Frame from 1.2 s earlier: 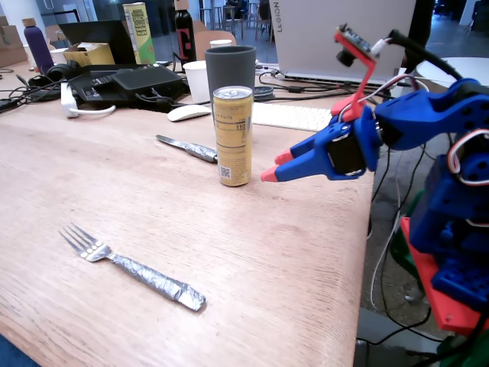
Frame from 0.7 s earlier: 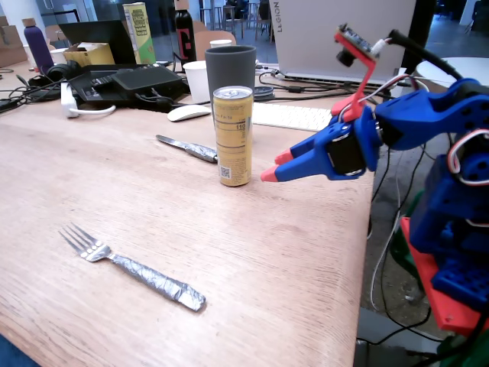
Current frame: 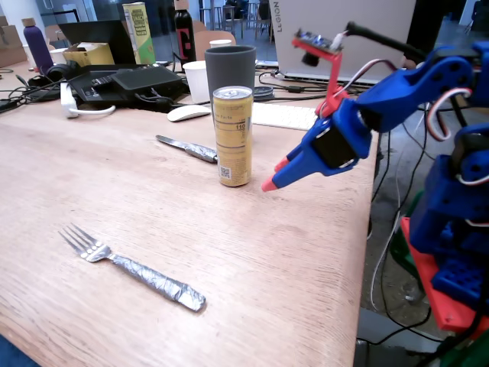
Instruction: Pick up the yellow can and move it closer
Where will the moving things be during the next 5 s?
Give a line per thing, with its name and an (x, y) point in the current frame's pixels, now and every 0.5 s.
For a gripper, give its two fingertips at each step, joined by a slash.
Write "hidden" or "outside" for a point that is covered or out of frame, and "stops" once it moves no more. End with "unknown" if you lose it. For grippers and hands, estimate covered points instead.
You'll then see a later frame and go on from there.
yellow can: (234, 136) (234, 136) (234, 136) (234, 136) (234, 136) (234, 136) (231, 136) (225, 137) (223, 140) (234, 124) (254, 109)
blue gripper with red tips: (263, 188)/(275, 170) (240, 139)/(255, 125) (216, 90)/(236, 80) (241, 111)/(266, 95) (233, 157)/(264, 126) (222, 153)/(253, 123) (210, 145)/(237, 122) (196, 140)/(220, 125) (191, 146)/(213, 131) (198, 131)/(217, 118) (216, 116)/(233, 103)

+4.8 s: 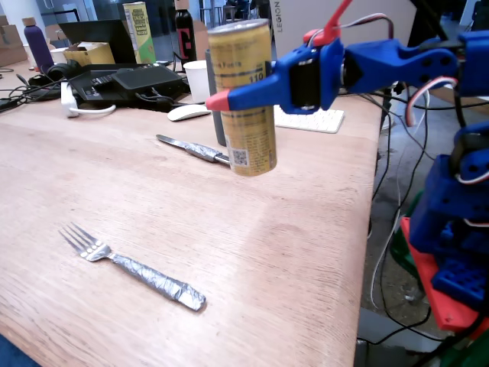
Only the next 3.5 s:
yellow can: (245, 98) (267, 127) (276, 158) (280, 170) stops
blue gripper with red tips: (206, 104)/(224, 93) (230, 133)/(248, 119) (241, 167)/(258, 148) (246, 179)/(262, 159) (248, 182)/(264, 163) stops

